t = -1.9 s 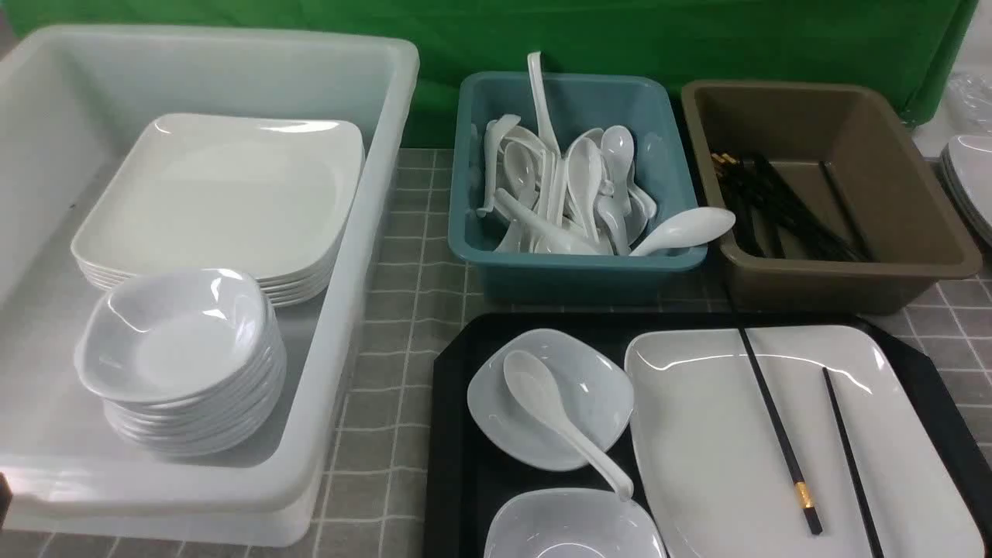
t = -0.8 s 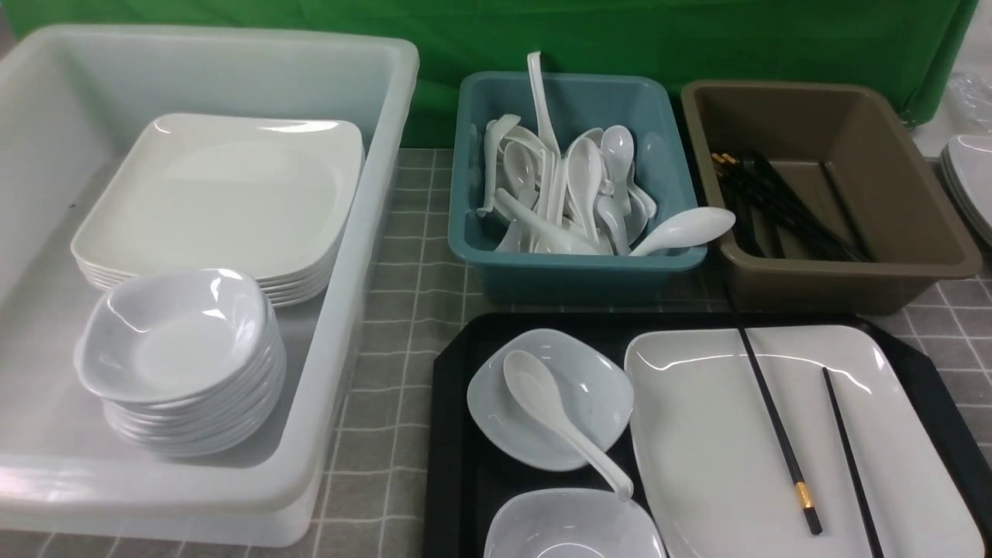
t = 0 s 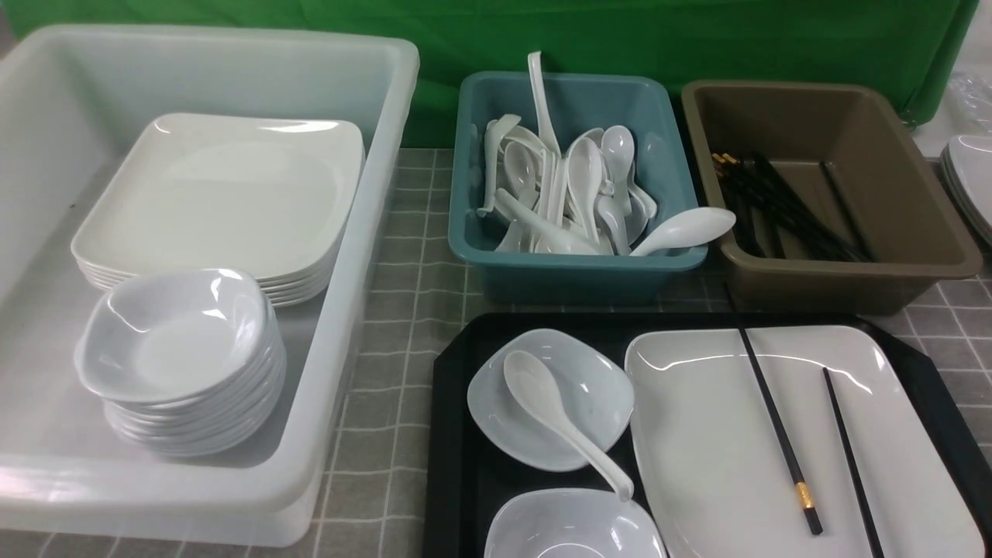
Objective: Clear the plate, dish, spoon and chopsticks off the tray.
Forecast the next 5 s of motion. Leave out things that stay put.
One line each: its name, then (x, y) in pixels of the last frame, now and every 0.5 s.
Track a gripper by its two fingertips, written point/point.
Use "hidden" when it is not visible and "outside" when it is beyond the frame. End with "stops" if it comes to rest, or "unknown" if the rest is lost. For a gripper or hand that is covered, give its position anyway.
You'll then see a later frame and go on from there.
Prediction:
black chopstick with gold band: (772, 409) (772, 409) (772, 409) (771, 411) (766, 422) (772, 401) (846, 199) (779, 210) stops
black chopstick with gold band: (856, 480) (856, 480) (856, 480) (856, 480) (856, 480) (856, 480) (856, 480) (856, 480) (856, 480) (856, 480) (877, 408)
robot's left gripper: outside (178, 387)/(179, 387) (302, 380)/(302, 380) (497, 471)/(497, 471) (521, 465)/(521, 465) (552, 414)/(552, 414) (619, 155)/(619, 155) (600, 249)/(600, 249) (577, 322)/(578, 322) (540, 412)/(540, 412) (600, 368)/(600, 368)
robot's right gripper: outside outside (901, 436)/(907, 434) (772, 432)/(817, 419) (759, 434)/(777, 428) (768, 457)/(776, 454) (890, 142)/(900, 143) (813, 155)/(863, 158) (893, 396)/(919, 393) (836, 505)/(880, 503) (855, 489)/(864, 488)

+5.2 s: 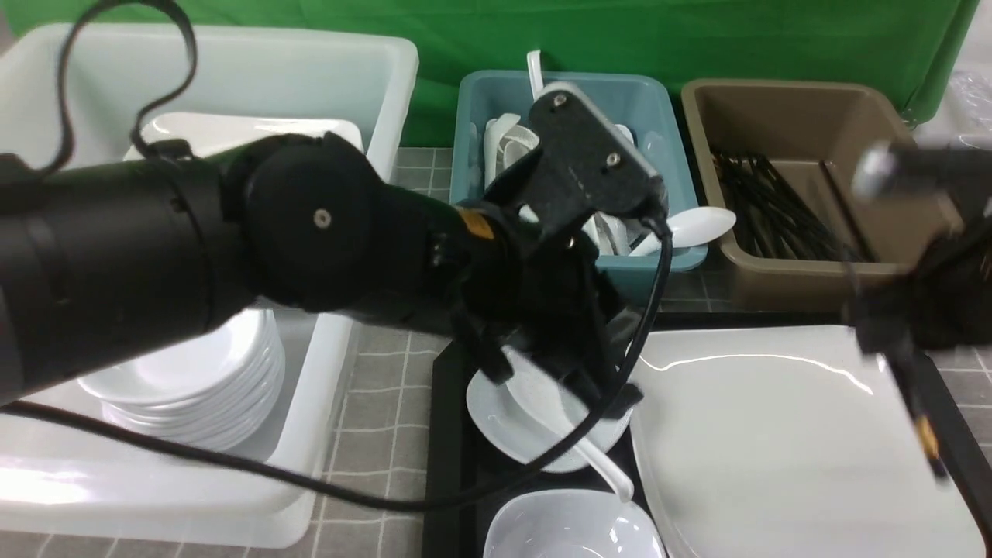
black chopstick with gold band: (891, 360) (876, 93) (817, 205) stops
white soup spoon: (561, 417) (561, 417) (561, 417) (561, 417) (564, 422) (570, 424) (581, 353) (593, 131) (535, 179) (529, 194) hidden
robot's left gripper: (633, 329)/(633, 329) (682, 145)/(682, 145) (552, 330)/(552, 330) (560, 426)/(568, 427) (551, 423)/(611, 420) (555, 441)/(584, 439) (591, 377)/(608, 376) (594, 86)/(610, 86) (500, 134)/(545, 134) (530, 302)/(531, 303) (501, 481)/(544, 504)
robot's right gripper: (864, 378)/(873, 377) (856, 91)/(866, 91) (845, 170)/(871, 170) (872, 301)/(875, 300) (943, 370)/(946, 368) (951, 373)/(954, 371) (949, 372)/(952, 370) (910, 141)/(913, 139) (875, 166)/(879, 163) (848, 271)/(851, 268) (845, 319)/(848, 315)

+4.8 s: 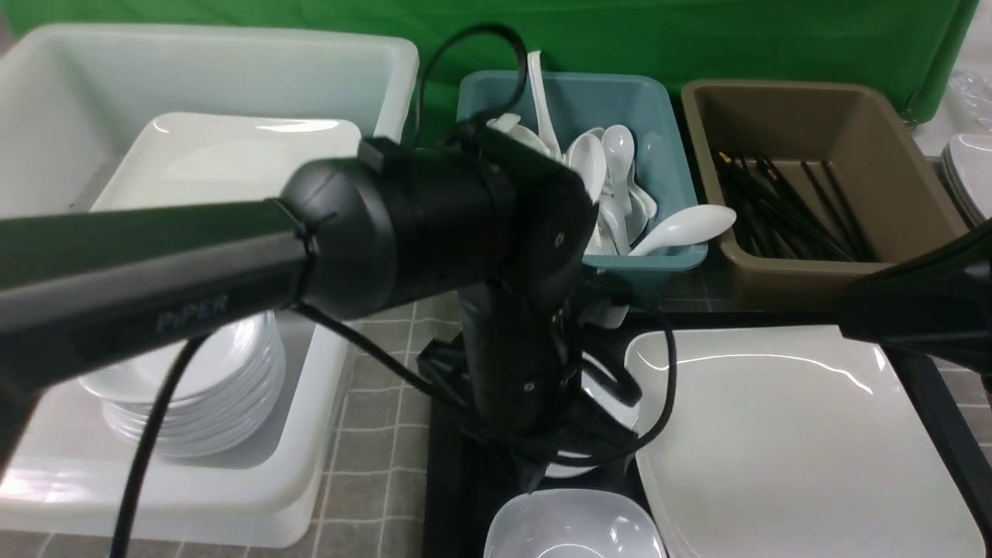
small white dish: (573, 546) (573, 546) (565, 488) (455, 326) (252, 250) (164, 304) (167, 330) stops
robot's left gripper: (526, 465)/(538, 472) (492, 500)/(556, 535) (502, 520)/(522, 531) (430, 292)/(435, 293) (113, 254)/(117, 252) (72, 318)/(107, 299) (15, 182)/(60, 170) (486, 326)/(488, 327) (494, 335)/(540, 356) (495, 353)/(540, 374) (499, 381)/(518, 390)
robot's right gripper: (845, 310)/(848, 306) (848, 378)/(851, 373) (849, 382)/(851, 377) (803, 294)/(804, 291) (418, 227)/(420, 223) (328, 256)/(330, 253) (621, 190)/(624, 186) (906, 332)/(910, 330) (936, 390)/(939, 388) (844, 421)/(846, 419) (820, 431)/(822, 428)

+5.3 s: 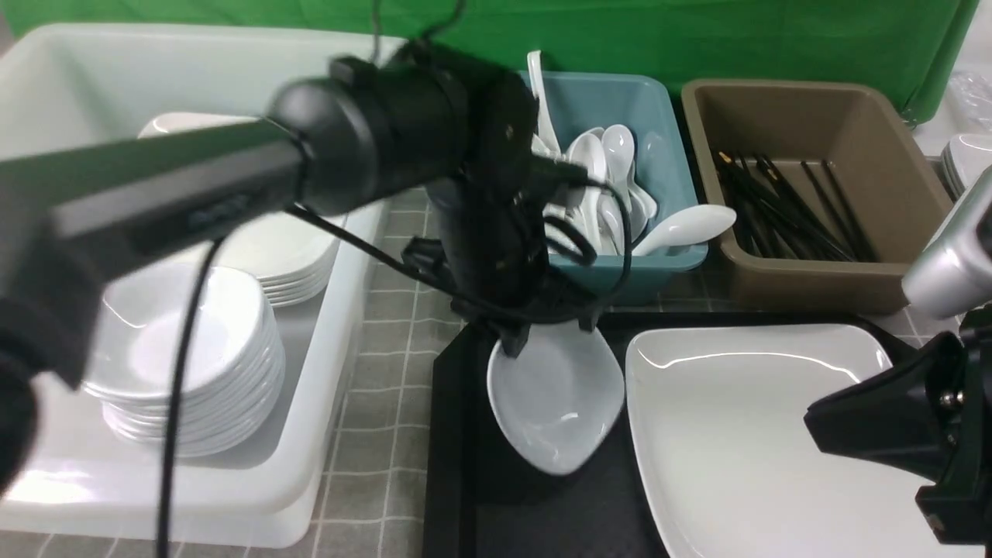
small white dish: (555, 389) (415, 364) (276, 339) (136, 315) (154, 318) (169, 322) hidden hidden hidden (171, 322) (171, 322)
large white square plate: (798, 453) (798, 453) (798, 453) (798, 453) (798, 453) (798, 453) (798, 453) (795, 448) (736, 408) (570, 262) (346, 71)
robot's left gripper: (511, 347)/(516, 349) (389, 137)/(393, 137) (65, 263)/(69, 261) outside/(51, 300) (228, 173)/(236, 172) (603, 339)/(617, 344) (615, 357)/(663, 373) (653, 366)/(673, 370) (648, 272)/(652, 273) (564, 132)/(568, 133) outside
robot's right gripper: (821, 428)/(823, 425) (649, 263)/(651, 260) (383, 249)/(386, 246) (435, 259)/(438, 254) (884, 150)/(890, 145) outside outside (988, 343)/outside (953, 278)/(958, 276) (945, 144)/(950, 141) (682, 72)/(687, 69)

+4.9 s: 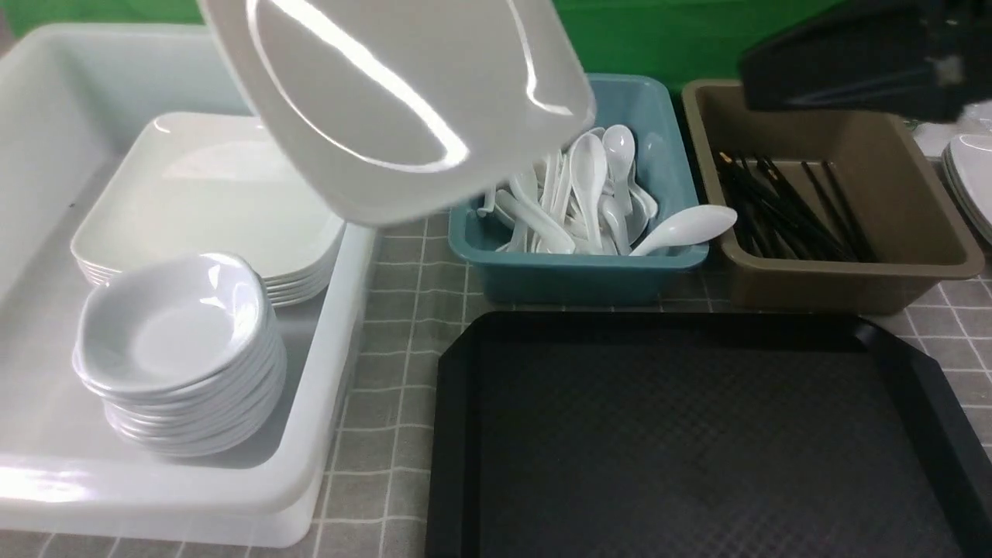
large white square plate: (395, 70) (147, 74) (173, 115) (198, 156) (219, 189) stops
robot's left gripper: outside outside (52, 139)/(54, 136) (51, 216)/(70, 200) (41, 194)/(82, 170) (324, 107)/(325, 107) (128, 314)/(128, 314) (173, 447)/(173, 447) (166, 432)/(167, 432) (137, 411)/(138, 412) (4, 486)/(4, 486)
robot's right gripper: (750, 85)/(753, 82) (449, 11)/(454, 8) (366, 43)/(372, 39) (369, 55)/(375, 51) (392, 69)/(397, 65) outside outside outside outside outside outside

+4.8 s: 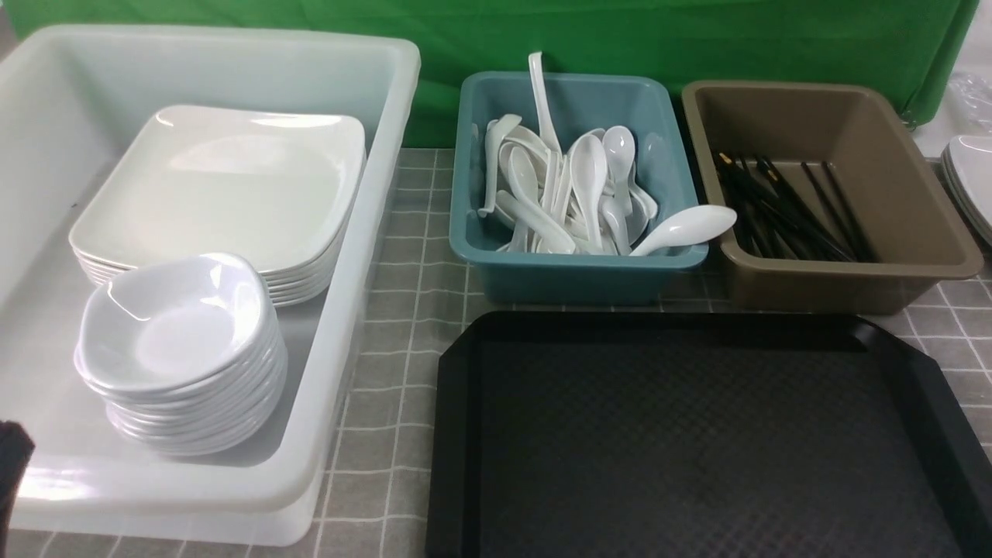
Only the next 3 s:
robot's left gripper: (12, 434)/(12, 434) (6, 490)/(6, 490) stops

